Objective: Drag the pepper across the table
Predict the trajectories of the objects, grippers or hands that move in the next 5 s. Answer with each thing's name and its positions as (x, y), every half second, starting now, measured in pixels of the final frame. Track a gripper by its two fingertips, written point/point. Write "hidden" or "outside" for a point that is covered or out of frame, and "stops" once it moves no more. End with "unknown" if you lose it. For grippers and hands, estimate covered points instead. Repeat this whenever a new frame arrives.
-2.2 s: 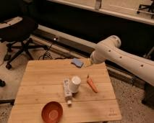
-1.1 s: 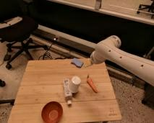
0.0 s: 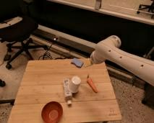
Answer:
orange pepper: (92, 84) (92, 84) (92, 84) (92, 84) (92, 84) (92, 85) (92, 86) (93, 84) (90, 80) (87, 78) (82, 77)
robot's right gripper: (98, 61)/(83, 67) (97, 62)/(83, 68) (97, 66)/(84, 74) (96, 70)/(84, 77) (95, 75)/(83, 82) (93, 77)/(83, 83) (90, 80)/(86, 83) (91, 79)/(87, 81) (87, 73)/(83, 76) (85, 72)/(81, 75) (80, 72)/(76, 75)

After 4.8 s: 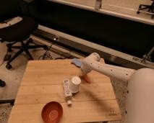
orange pepper: (85, 78) (78, 76) (71, 74) (65, 72) (59, 72) (54, 74) (49, 76) (43, 79) (38, 82) (32, 85) (31, 86)
robot's right gripper: (83, 73)/(79, 75) (76, 71)/(72, 74) (68, 70)/(64, 73) (62, 67)/(58, 71) (56, 68)/(53, 71) (50, 69)/(47, 73) (46, 72)/(42, 76) (39, 76)/(36, 80) (33, 79)/(30, 84) (27, 82)/(24, 87) (26, 82)/(22, 89)

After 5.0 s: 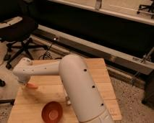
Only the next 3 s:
robot's right gripper: (26, 82)/(22, 89) (27, 79)/(20, 93) stops

